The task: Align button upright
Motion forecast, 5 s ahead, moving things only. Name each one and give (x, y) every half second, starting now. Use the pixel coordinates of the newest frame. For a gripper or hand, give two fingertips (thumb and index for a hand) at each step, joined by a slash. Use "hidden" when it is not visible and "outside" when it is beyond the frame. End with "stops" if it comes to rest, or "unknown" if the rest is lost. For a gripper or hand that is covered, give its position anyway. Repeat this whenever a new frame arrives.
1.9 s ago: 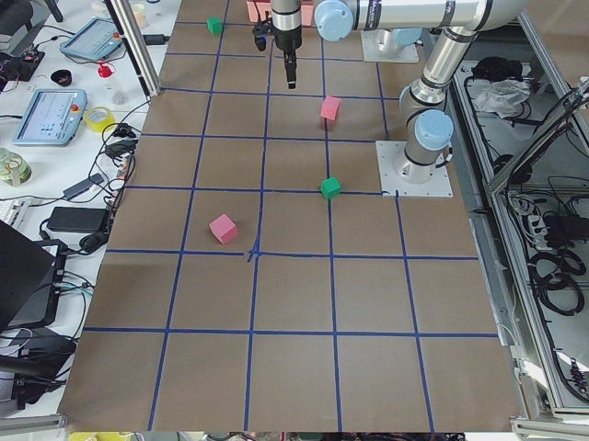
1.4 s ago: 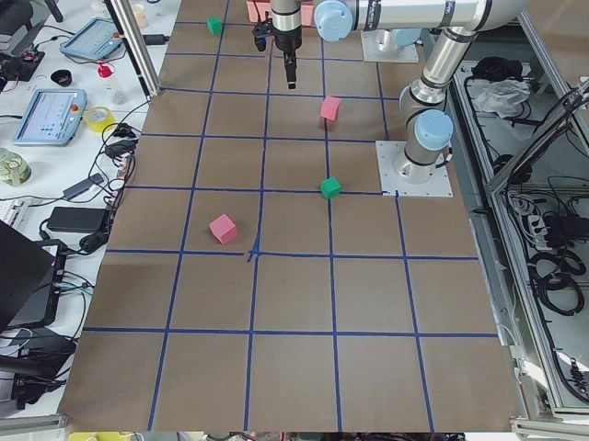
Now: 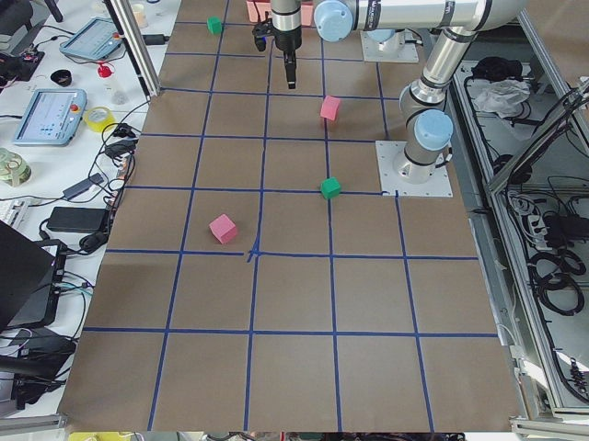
robot's right gripper: outside outside outside outside (277, 4)/outside (279, 6)/outside (280, 8)/outside (278, 10)/outside stops

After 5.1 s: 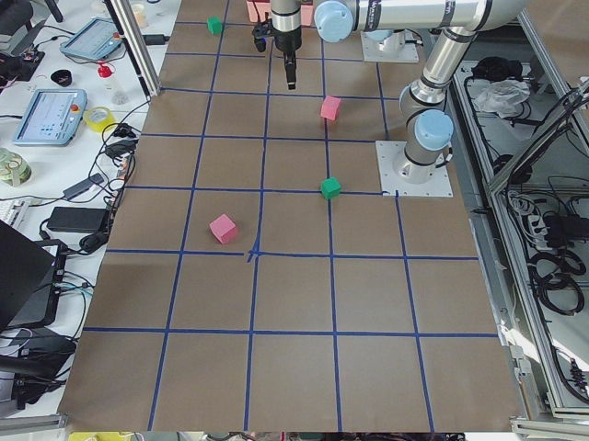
yellow-capped push button: hidden hidden hidden hidden (271, 63) (271, 78) (272, 88) (274, 91) stops
person's hand: outside outside outside (534, 258)/(531, 267) (526, 93)/(524, 102) outside outside outside outside outside outside
robot's left gripper: (292, 90)/(290, 71) (292, 90)/(290, 71) (291, 91)/(289, 72) (290, 92)/(288, 73) (289, 91)/(289, 73) (291, 89)/(291, 70) (305, 90)/(304, 72) (314, 91)/(313, 73) (316, 96)/(317, 78) (321, 98)/(322, 81) (319, 100)/(321, 83)
robot's right gripper: (279, 5)/(280, 1) outside outside (257, 28)/(258, 24) (264, 69)/(264, 64) (264, 86)/(264, 82) (266, 93)/(266, 88) (269, 96)/(269, 91) (272, 98)/(271, 90) (270, 92)/(269, 80) (265, 62)/(264, 49)

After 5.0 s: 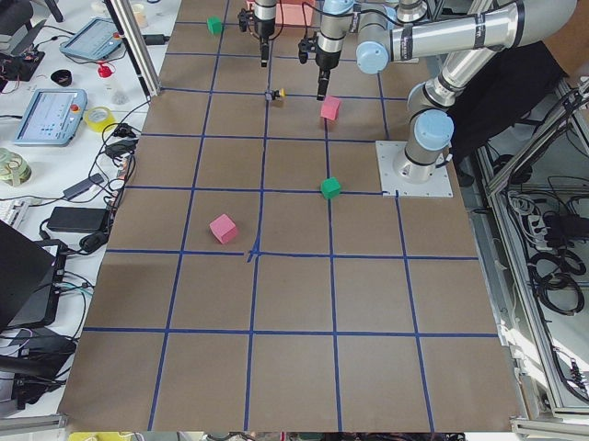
robot's left gripper: (320, 100)/(321, 83) (313, 99)/(315, 81) (309, 98)/(310, 80) (305, 96)/(305, 78) (296, 98)/(295, 80) (288, 97)/(286, 79) (279, 100)/(278, 84) (280, 102)/(279, 87) (286, 97)/(285, 90) (292, 93)/(291, 87) (294, 84)/(291, 76)
robot's right gripper: (265, 66)/(264, 53) (272, 8)/outside outside stops

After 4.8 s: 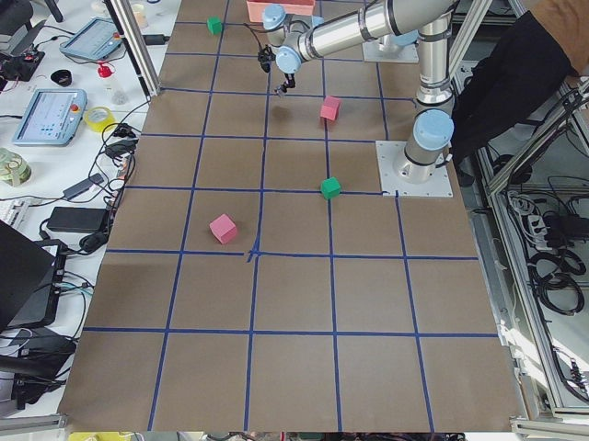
robot's left gripper: (293, 87)/(291, 80) (294, 82)/(290, 75) (292, 80)/(287, 73) (291, 70)/(284, 65) (290, 73)/(282, 69) (286, 77)/(277, 74) (286, 82)/(277, 79) (288, 84)/(278, 80) (289, 84)/(271, 77) (268, 77)/(248, 65) (256, 100)/(244, 79)

